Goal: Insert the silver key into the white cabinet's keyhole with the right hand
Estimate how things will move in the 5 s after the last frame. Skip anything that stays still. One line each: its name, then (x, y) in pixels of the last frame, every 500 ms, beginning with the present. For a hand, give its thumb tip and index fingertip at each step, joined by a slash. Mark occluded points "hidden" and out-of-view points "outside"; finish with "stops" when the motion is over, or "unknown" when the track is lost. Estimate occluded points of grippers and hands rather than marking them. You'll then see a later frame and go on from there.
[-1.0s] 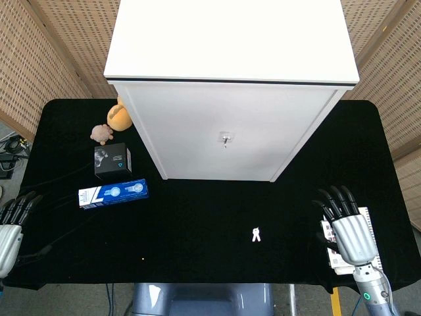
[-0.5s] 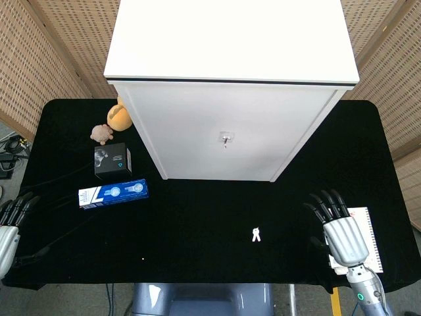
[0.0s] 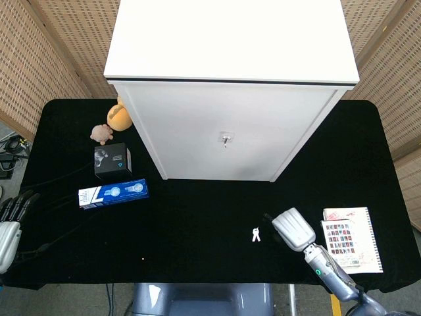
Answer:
silver keys on a ring: (256, 234) (256, 234) (256, 234) (256, 234) (256, 234) (256, 234) (253, 233) (252, 226) hidden hidden hidden
right robot hand: (274, 236)/(265, 218) (259, 231)/(253, 222) (256, 232)/(253, 227) (256, 230)/(252, 226) (256, 230)/(253, 226) (257, 229)/(253, 226) (254, 229)/(251, 225) (251, 224)/(247, 219) (246, 207)/(241, 202) (233, 180)/(228, 174) (225, 171)/(219, 164)

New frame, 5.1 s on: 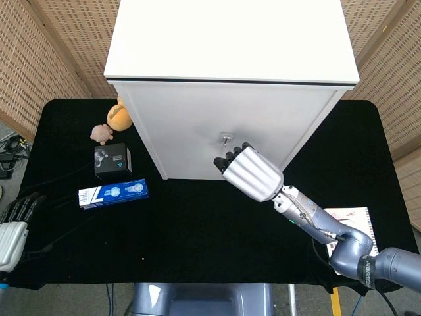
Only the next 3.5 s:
right robot hand: (223, 169)/(218, 163) (212, 164)/(207, 157) (212, 158)/(208, 151) (218, 156)/(213, 150) (222, 156)/(218, 149) (225, 156)/(221, 149) (249, 165)/(243, 153) (309, 186)/(295, 162)

